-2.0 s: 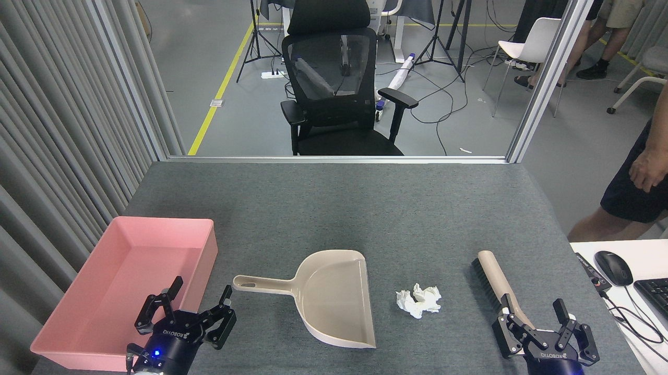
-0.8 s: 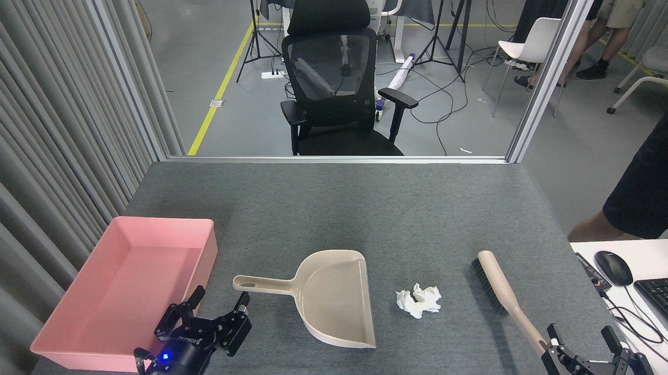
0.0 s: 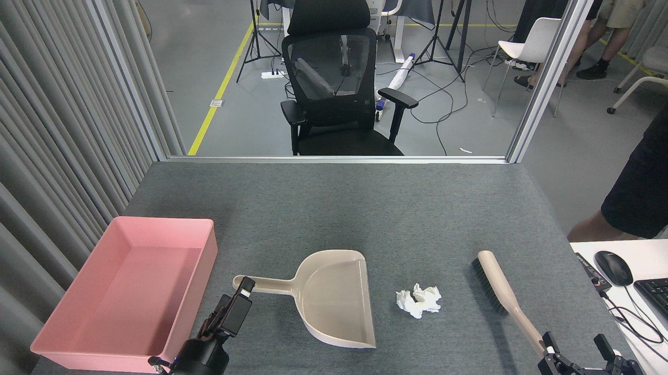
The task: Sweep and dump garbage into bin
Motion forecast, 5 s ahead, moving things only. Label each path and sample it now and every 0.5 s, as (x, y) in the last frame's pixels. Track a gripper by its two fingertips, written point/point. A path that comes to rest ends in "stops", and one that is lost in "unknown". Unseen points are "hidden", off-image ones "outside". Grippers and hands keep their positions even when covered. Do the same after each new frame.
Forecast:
robot's left gripper: (236, 300)/(254, 283) (235, 310)/(249, 290) (237, 311)/(251, 291) (238, 312)/(252, 292) (239, 313)/(252, 293) (239, 313)/(253, 293) (239, 313)/(253, 293) (239, 312)/(253, 293) (239, 313)/(253, 293) (240, 313)/(254, 293) (246, 314)/(259, 294)
robot's right gripper: (595, 333)/(548, 332) (585, 335)/(539, 333) (563, 333)/(519, 332) (559, 339)/(516, 337) (555, 330)/(517, 329) (549, 331)/(517, 331) (549, 328)/(515, 328) (549, 327)/(516, 327) (543, 325)/(518, 325) (532, 324)/(524, 324) (528, 322)/(527, 322)

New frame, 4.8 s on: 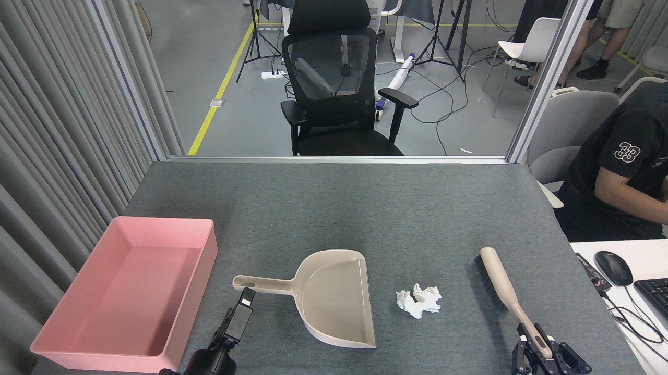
beige hand brush: (508, 295) (506, 290) (504, 285) (503, 284) (503, 283) (503, 283) (504, 282) (504, 281) (500, 281) (487, 287) (464, 305)
robot's left gripper: (241, 313)/(255, 293) (250, 319)/(262, 298) (258, 308)/(271, 286) (263, 305)/(276, 282) (266, 301)/(278, 278) (260, 294)/(271, 270) (253, 290)/(260, 271) (259, 285)/(264, 273) (258, 285)/(261, 279) stops
robot's right gripper: (528, 323)/(527, 323) (528, 320)/(528, 320) (527, 316)/(527, 316) (525, 314)/(525, 314) (526, 313)/(526, 313) (525, 312)/(525, 312) (526, 312)/(526, 312) (526, 312)/(526, 312) (525, 312)/(525, 312) (512, 316)/(512, 316) (490, 334)/(490, 334)

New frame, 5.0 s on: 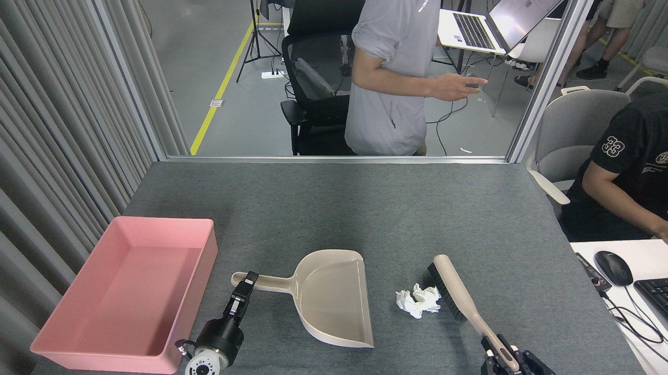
beige dustpan: (322, 295) (322, 295) (320, 295) (319, 296) (318, 296) (319, 295) (319, 289) (315, 270) (303, 255) (263, 243) (210, 232)
beige hand brush: (464, 305) (427, 313) (377, 285) (389, 299) (383, 306) (363, 288) (429, 278) (457, 293) (474, 307) (484, 311) (484, 311)
crumpled white paper: (409, 303) (391, 312) (349, 309) (344, 305) (340, 301) (327, 291) (320, 282) (315, 265) (302, 251) (262, 239) (207, 228)
crumpled white paper: (427, 298) (402, 300) (366, 318) (359, 320) (355, 320) (341, 317) (334, 308) (331, 290) (319, 275) (280, 262) (227, 251)
robot's left gripper: (258, 282)/(259, 278) (259, 281)/(260, 277) (256, 282)/(257, 278) (254, 284)/(255, 279) (255, 285)/(256, 281) (255, 284)/(256, 279) (254, 282)/(254, 278) (249, 267)/(250, 262) (241, 250)/(241, 246) (191, 240)/(191, 235) (133, 236)/(132, 231)
robot's right gripper: (491, 334)/(491, 334) (449, 343)/(449, 343) (392, 314)/(392, 314) (421, 331)/(421, 331) (413, 348)/(413, 348) (369, 323)/(369, 323) (454, 312)/(454, 312) (487, 335)/(487, 335) (509, 339)/(480, 339) (522, 329)/(487, 326) (521, 313)/(486, 311)

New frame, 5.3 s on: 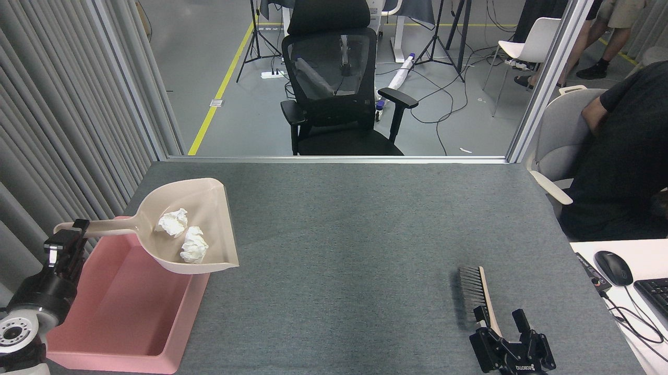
beige dustpan: (175, 226) (130, 232) (97, 243) (84, 241) (81, 243) (81, 237) (105, 217) (178, 193) (283, 246) (313, 284) (321, 283)
crumpled white paper: (173, 222) (126, 229) (92, 239) (78, 239) (104, 249) (165, 269) (191, 277) (191, 277) hidden (191, 277) (191, 277)
crumpled white paper: (194, 245) (151, 249) (119, 260) (106, 262) (118, 274) (155, 291) (175, 299) (175, 299) hidden (175, 299) (175, 299)
robot's left gripper: (89, 233)/(88, 227) (38, 248)/(37, 241) (3, 259)/(1, 253) outside outside outside outside (103, 196)/(100, 189) (219, 238)/(219, 233) (250, 274)/(252, 268) (258, 269)/(260, 263)
robot's right gripper: (514, 306)/(479, 304) (504, 296)/(470, 295) (489, 288)/(456, 288) (489, 287)/(455, 287) (490, 287)/(457, 287) (489, 288)/(456, 287) (490, 288)/(457, 287) (498, 287)/(464, 285) stops

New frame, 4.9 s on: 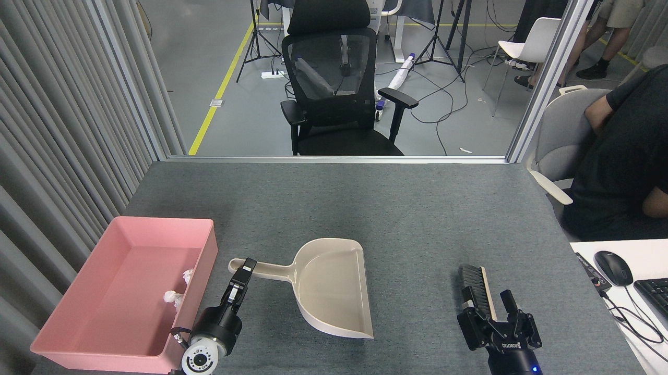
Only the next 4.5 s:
robot's left gripper: (256, 271)/(258, 265) (257, 264)/(260, 256) (251, 281)/(259, 258) (239, 302)/(248, 277) (204, 306)/(229, 290) (198, 279)/(225, 273) (170, 245)/(209, 241) (189, 265)/(233, 263) (194, 253)/(238, 252) (195, 252)/(239, 254)
robot's right gripper: (503, 288)/(468, 285) (504, 288)/(469, 286) (509, 289)/(474, 286) (508, 289)/(474, 286) (506, 279)/(469, 277) (499, 252)/(460, 250) (487, 244)/(446, 243) (485, 245)/(444, 245) (483, 251)/(442, 250) (493, 266)/(452, 266)

